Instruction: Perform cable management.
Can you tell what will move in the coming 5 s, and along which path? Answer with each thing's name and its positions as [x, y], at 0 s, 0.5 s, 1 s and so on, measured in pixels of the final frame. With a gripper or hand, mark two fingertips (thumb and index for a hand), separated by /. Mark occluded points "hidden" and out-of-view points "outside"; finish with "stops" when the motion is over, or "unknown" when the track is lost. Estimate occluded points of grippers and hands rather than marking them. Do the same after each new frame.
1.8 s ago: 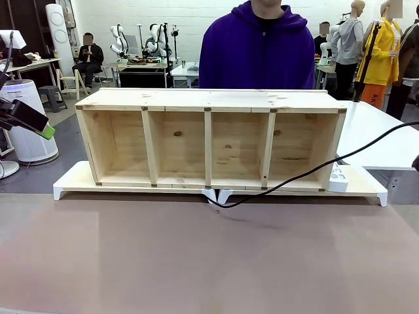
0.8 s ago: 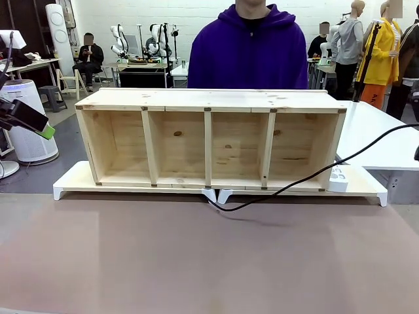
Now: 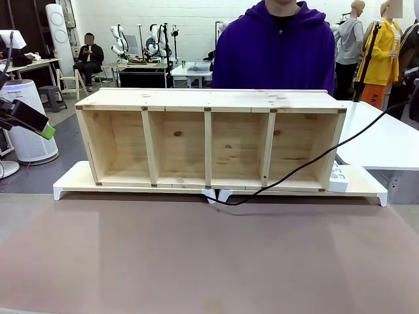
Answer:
black power cable: [315, 160] [308, 160] [308, 160] [308, 167] [309, 174] [309, 181] [309, 181] [309, 181] [309, 179] [310, 179] [316, 180]
human hand: outside outside outside outside outside outside outside [362, 102]/[355, 109] [362, 102]/[354, 107] [365, 104]/[358, 110] [372, 109]/[369, 116]
robot's right gripper: outside [399, 99]/[392, 99] [398, 99]/[391, 99] [377, 115]/[371, 115] [374, 110]/[368, 110] [373, 109]/[367, 109] [373, 109]/[367, 109] [373, 109]/[367, 109] [375, 109]/[365, 109] [385, 107]/[357, 108] [389, 105]/[354, 106]

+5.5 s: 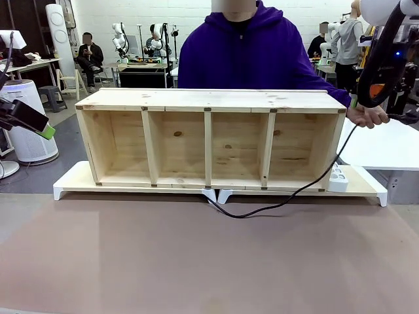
black power cable: [319, 179] [318, 179] [306, 203] [310, 212] [312, 217] [296, 220] [292, 220] stops
human hand: [380, 110]/[387, 121] [411, 128]/[409, 138] outside outside [390, 115]/[403, 142] [357, 122]/[365, 142] [339, 150]/[348, 160] [336, 163]/[341, 172] [337, 162]/[340, 173] [339, 162]/[340, 172] [340, 165]/[340, 174]

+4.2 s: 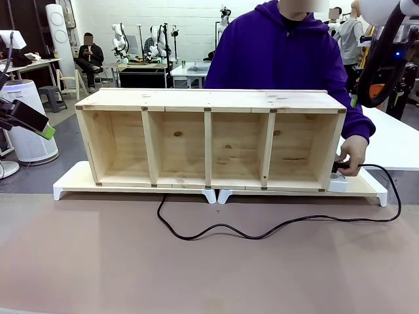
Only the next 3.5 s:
human hand: [338, 160]/[340, 171] [339, 163]/[340, 173] [341, 166]/[340, 175] [341, 168]/[340, 176] [337, 170]/[346, 176] [336, 169]/[342, 170] [336, 163]/[343, 164] outside

